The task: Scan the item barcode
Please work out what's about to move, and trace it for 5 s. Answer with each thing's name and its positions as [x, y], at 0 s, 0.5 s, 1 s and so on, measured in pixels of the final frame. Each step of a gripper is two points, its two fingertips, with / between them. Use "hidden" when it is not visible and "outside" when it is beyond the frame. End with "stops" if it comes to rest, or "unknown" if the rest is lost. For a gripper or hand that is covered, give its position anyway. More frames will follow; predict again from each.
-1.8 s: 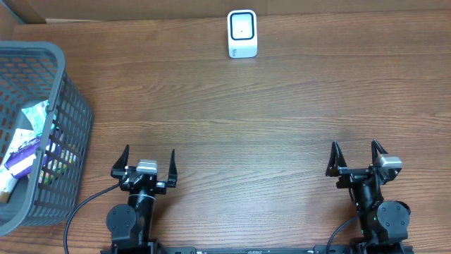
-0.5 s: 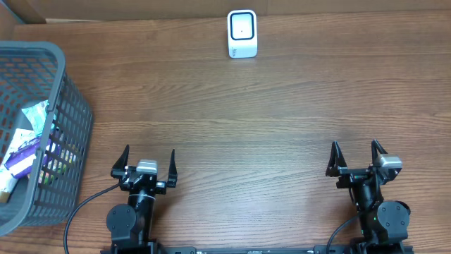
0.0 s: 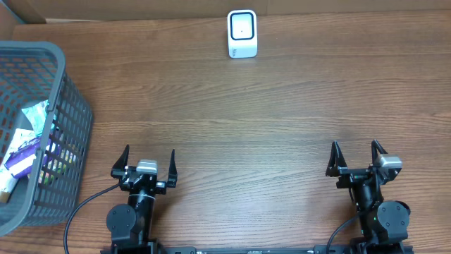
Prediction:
left gripper: [128, 145]/[173, 150] [128, 145]/[173, 150] [128, 145]/[173, 150] [126, 144]/[172, 148] [128, 144]/[174, 148] [127, 138]/[174, 144] [125, 121]/[168, 129] [138, 100]/[163, 108] [151, 79]/[158, 87] [101, 78]/[100, 86] [9, 108]/[14, 114]
right gripper: [335, 141]/[374, 140] [335, 141]/[374, 140] [335, 141]/[374, 140] [334, 141]/[374, 140] [331, 143]/[370, 139] [328, 145]/[368, 135] [327, 137]/[365, 126] [319, 117]/[344, 112] [311, 97]/[323, 98] [305, 85]/[310, 89] [304, 84]/[308, 88]

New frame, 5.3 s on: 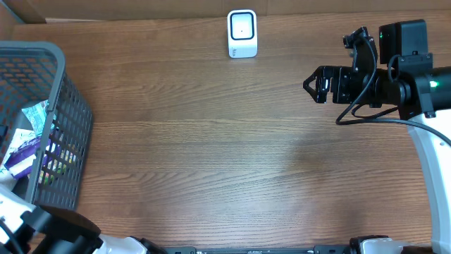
purple packet: [31, 155] [31, 155] [32, 116] [33, 77] [147, 74] [214, 97] [233, 112] [228, 119] stops
left gripper: [1, 127]/[6, 130] [18, 145]/[32, 146] [15, 117]/[25, 125] [12, 90]/[18, 104] [127, 72]/[124, 85] [202, 83]/[198, 93] [227, 92]/[219, 101] [184, 74]/[177, 84] [62, 66]/[66, 76] [10, 109]/[20, 112] [19, 137]/[33, 135]

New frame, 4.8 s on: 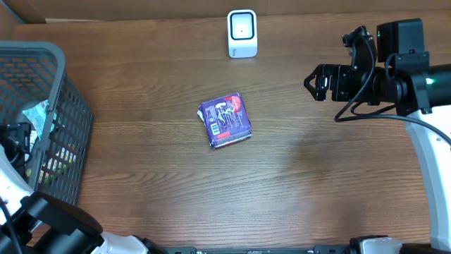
green and yellow pouch: [52, 165] [52, 165] [52, 165] [54, 162] [65, 101] [119, 92] [190, 133] [195, 137] stops
left gripper: [14, 128]/[30, 128] [25, 150]/[38, 144] [30, 159]/[40, 152] [32, 159]/[37, 155] [54, 97]/[60, 108] [113, 85]/[121, 96] [182, 121]/[195, 118] [180, 115]/[200, 111] [102, 66]/[113, 77] outside [27, 93]/[37, 103]

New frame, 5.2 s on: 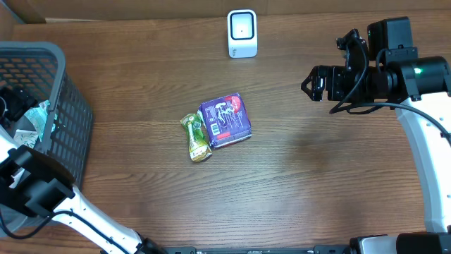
teal packet: [41, 119] hidden hidden [35, 106] [10, 59] [117, 51] [226, 66] [245, 97] [261, 125] stops
left gripper: [27, 93]/[37, 103] [37, 100]/[46, 112] [40, 109]/[45, 120] [34, 101]/[37, 108] [10, 66]/[17, 74] [117, 58]/[121, 69] [225, 69]/[229, 79] [242, 97]/[250, 100] [236, 114]/[249, 113] [90, 61]/[99, 75] [13, 108]/[26, 116]

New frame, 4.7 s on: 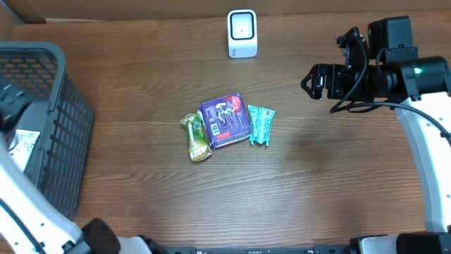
white tube with gold cap: [16, 164] [16, 164] [16, 164] [16, 164] [16, 164] [15, 163] [15, 152] [3, 86] [19, 42] [122, 107] [175, 144]
left gripper: [20, 90]/[30, 100] [7, 124]/[23, 129] [14, 134]/[33, 136] [14, 145]/[34, 146] [11, 155]/[30, 158] [12, 156]/[26, 159] [12, 147]/[25, 149] [2, 99]/[13, 106] [16, 59]/[31, 60] [117, 111]/[132, 111] [170, 144]/[183, 143]

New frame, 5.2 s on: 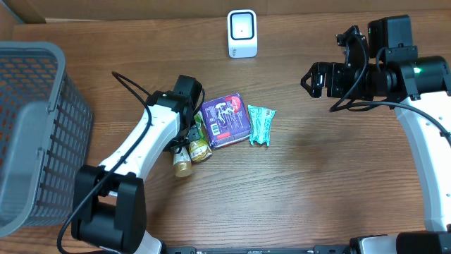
teal packet: [261, 125] [261, 125] [261, 125] [261, 125] [261, 125] [268, 128] [275, 132] [276, 135] [276, 135] [270, 133] [269, 134]
left gripper: [172, 146]/[186, 145] [168, 143]/[187, 142] [167, 105]/[182, 112] [167, 68]/[177, 83] [166, 30]/[172, 54] stops
right gripper: [301, 81]/[305, 85] [300, 83]/[305, 87] [288, 97]/[294, 103] [277, 111]/[283, 118] [265, 126]/[272, 134] [281, 126]/[285, 136] [297, 118]/[300, 128] [298, 110]/[307, 119] [284, 133]/[300, 147] [274, 130]/[289, 143] [282, 137]/[288, 144]

